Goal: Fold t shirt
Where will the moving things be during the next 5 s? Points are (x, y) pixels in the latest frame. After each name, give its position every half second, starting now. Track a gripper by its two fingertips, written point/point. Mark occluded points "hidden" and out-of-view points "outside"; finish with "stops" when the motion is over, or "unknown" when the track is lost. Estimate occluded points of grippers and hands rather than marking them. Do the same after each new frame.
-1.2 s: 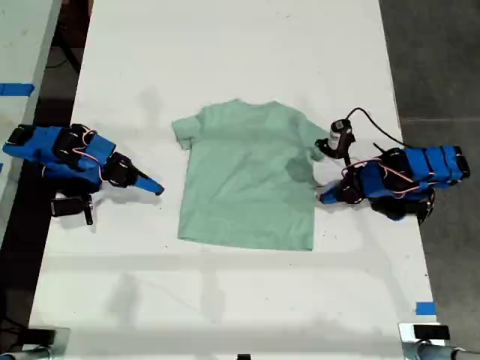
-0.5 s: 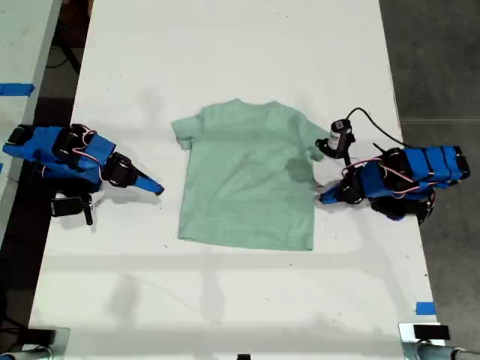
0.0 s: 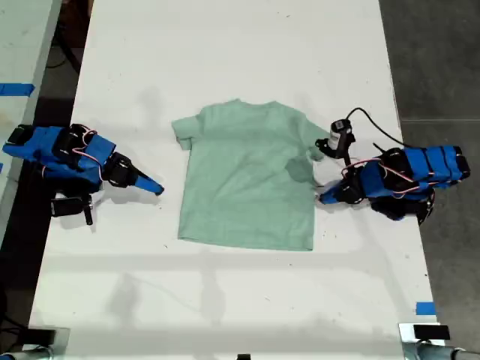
robot's right gripper: (322, 202)/(323, 201) (311, 192)/(314, 191) (335, 143)/(354, 146) (338, 136)/(349, 139) (326, 120)/(327, 121) (270, 132)/(271, 132) (288, 127)/(300, 127) (309, 189)/(310, 189) (317, 194)/(318, 193) stops

